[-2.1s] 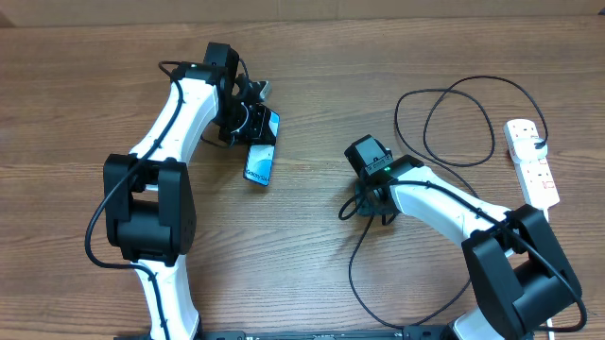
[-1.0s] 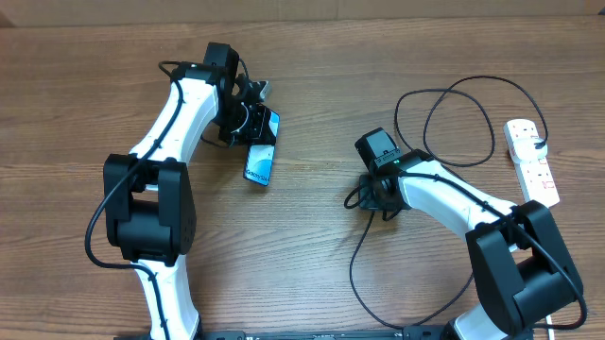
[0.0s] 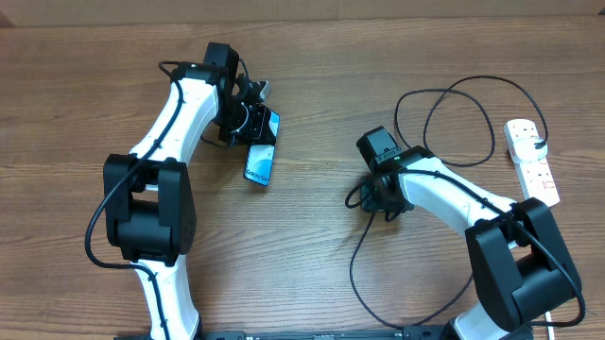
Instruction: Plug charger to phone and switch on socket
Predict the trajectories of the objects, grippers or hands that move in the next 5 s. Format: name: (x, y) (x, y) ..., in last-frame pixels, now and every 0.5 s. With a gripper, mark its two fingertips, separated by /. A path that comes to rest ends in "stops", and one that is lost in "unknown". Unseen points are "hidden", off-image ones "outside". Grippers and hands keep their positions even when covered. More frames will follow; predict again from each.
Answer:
Galaxy smartphone: (262, 148) (262, 148) (262, 148) (273, 137) (284, 125) (293, 110) (297, 100) (309, 95) (314, 97) stops
black charger cable plug: (376, 203) (374, 204) (372, 202) (358, 195) (344, 189) (330, 178) (322, 170) (319, 159) (318, 153) (317, 150) (317, 147)
robot's left gripper: (271, 141)/(272, 141) (271, 141)/(272, 141) (271, 141)/(272, 141) (271, 141)/(272, 141) (276, 139)/(276, 139) (308, 100)/(308, 100) (309, 91)/(309, 91) (324, 86)/(324, 86) (330, 89)/(330, 89) stops
robot's right gripper: (372, 204)/(385, 204) (375, 204)/(376, 204) (371, 202)/(380, 202) (376, 198)/(378, 198) (365, 201)/(365, 201) (329, 182)/(329, 182) (323, 175)/(323, 175) (320, 161)/(320, 161) (319, 158)/(319, 158) (318, 152)/(318, 152) (317, 151)/(317, 151)

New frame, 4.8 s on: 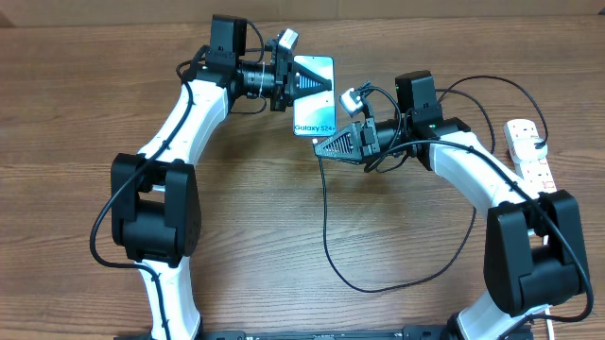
Galaxy smartphone: (314, 95) (315, 94) (316, 90) (318, 86) (320, 83) (320, 84) (319, 84) (319, 84) (316, 81) stops
black charger cable plug: (317, 147) (317, 146) (319, 143) (322, 139) (324, 136) (324, 135) (324, 134) (324, 132) stops
robot's left gripper: (329, 88)/(329, 87) (329, 87)/(329, 87) (330, 84)/(330, 84) (332, 76)/(332, 76) stops
robot's right gripper: (318, 152)/(318, 152) (317, 150)/(317, 150) (320, 144)/(320, 144) (325, 140)/(325, 140) (325, 140)/(325, 140) (325, 140)/(325, 140) (325, 138)/(325, 138) (325, 136)/(325, 136) (324, 132)/(324, 132) stops

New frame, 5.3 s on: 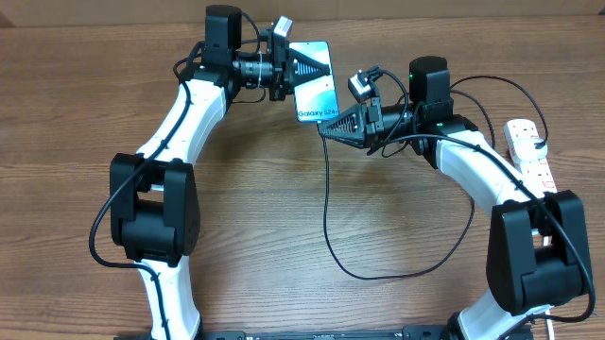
Galaxy smartphone: (314, 81) (314, 81) (314, 84) (314, 84) (344, 109) (341, 111) (331, 103) (331, 104) (333, 105) (338, 110) (338, 110)
black charger cable plug: (321, 128) (321, 129) (322, 130) (322, 130) (341, 158) (337, 161) (329, 154) (330, 155) (332, 156) (337, 161) (337, 161)
robot's left gripper: (329, 75)/(329, 75) (330, 77)/(330, 77) (329, 81)/(329, 81) (329, 81)/(329, 81) (363, 108)/(363, 108) (359, 106)/(359, 106) (349, 99)/(349, 99) (349, 100)/(349, 100) (351, 102)/(351, 102) (355, 105)/(355, 104) (355, 105)/(355, 104)
robot's right gripper: (322, 130)/(322, 130) (322, 130)/(322, 130) (322, 131)/(322, 131) (322, 130)/(322, 130) (326, 105)/(331, 117) (360, 98)/(360, 113) (378, 136)/(397, 160) (392, 145)/(422, 165) stops

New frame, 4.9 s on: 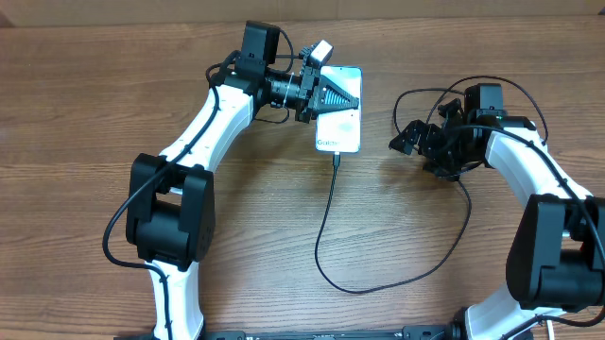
Galaxy smartphone: (338, 110) (338, 112) (335, 117) (328, 117) (328, 101) (328, 101) (328, 100) (328, 100) (327, 100) (326, 99) (323, 96)
black charger cable plug: (337, 161) (335, 163) (330, 167) (323, 168) (326, 152) (326, 151) (327, 150) (327, 150) (326, 150) (324, 149) (321, 148)
robot's left gripper: (355, 105)/(355, 104) (355, 106)/(355, 105) (352, 118)/(352, 118) (343, 110)/(343, 110) (344, 96)/(344, 96) (344, 96)/(344, 96) (344, 95)/(344, 95) (344, 95)/(345, 95) (344, 95)/(345, 95) (344, 95)/(344, 94) (339, 93)/(339, 93)
robot's right gripper: (393, 146)/(424, 165) (394, 134)/(424, 151) (395, 146)/(407, 154) (390, 151)/(410, 158) (344, 165)/(355, 161) (333, 163)/(340, 160) (328, 156)/(330, 156) (328, 154)/(330, 154) (325, 153)/(327, 153) (321, 157)/(322, 157) (317, 153)/(317, 153)

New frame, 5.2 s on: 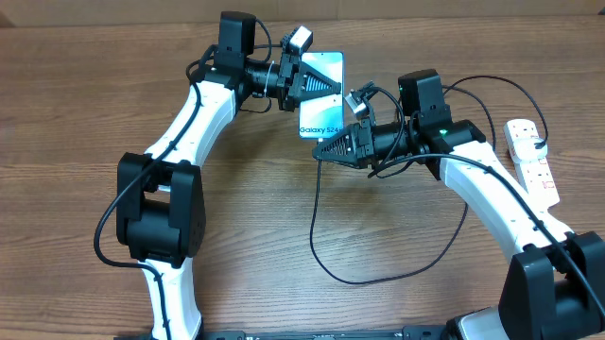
Galaxy smartphone: (321, 95) (321, 95) (327, 101) (336, 109) (337, 109) (337, 109) (337, 109) (337, 108) (337, 107) (337, 105) (333, 103)
black charger cable plug: (320, 147) (320, 146) (324, 152) (330, 161) (330, 162) (330, 162) (331, 159) (333, 157) stops
robot's left gripper: (339, 92)/(339, 92) (339, 93)/(339, 93) (339, 94)/(339, 94) (355, 107)/(355, 106) (354, 105)/(354, 105) (354, 105)/(354, 105) (354, 105)/(354, 105) (354, 104)/(354, 104) (354, 103)/(354, 103) stops
robot's right gripper: (317, 152)/(317, 152) (316, 151)/(316, 151) (316, 152)/(316, 152) (321, 128)/(334, 139) (336, 136)/(344, 147) (340, 161)/(349, 171) (342, 165)/(344, 169) (343, 159)/(346, 163) (341, 155)/(348, 160) (334, 159)/(337, 160) (332, 159)/(332, 159)

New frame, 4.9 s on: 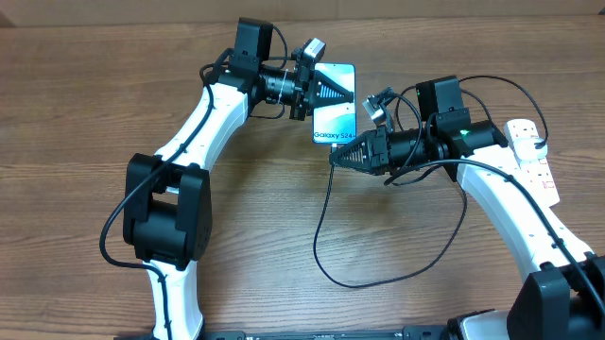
Galaxy smartphone: (334, 103) (331, 104) (328, 105) (339, 116) (350, 127) (345, 122) (341, 119) stops
black charger cable plug: (334, 152) (330, 155) (328, 154) (335, 165) (343, 175) (339, 171) (336, 168) stops
robot's left gripper: (351, 100)/(351, 100) (349, 101)/(349, 101) (346, 102)/(346, 102) (345, 102)/(345, 102) (363, 120)/(363, 120) (359, 116)/(359, 116) (359, 113)/(359, 113) (359, 114)/(359, 114) (359, 114)/(359, 114) (359, 113)/(359, 113) (357, 121)/(360, 104)
robot's right gripper: (333, 159)/(333, 159) (332, 158)/(332, 158) (331, 156)/(331, 156) (331, 153)/(331, 153) (334, 137)/(334, 137) (342, 126)/(348, 132) (344, 147)/(350, 158) (344, 161)/(355, 170) (340, 147)/(350, 150) (345, 129)/(347, 129) (346, 128)/(346, 128)

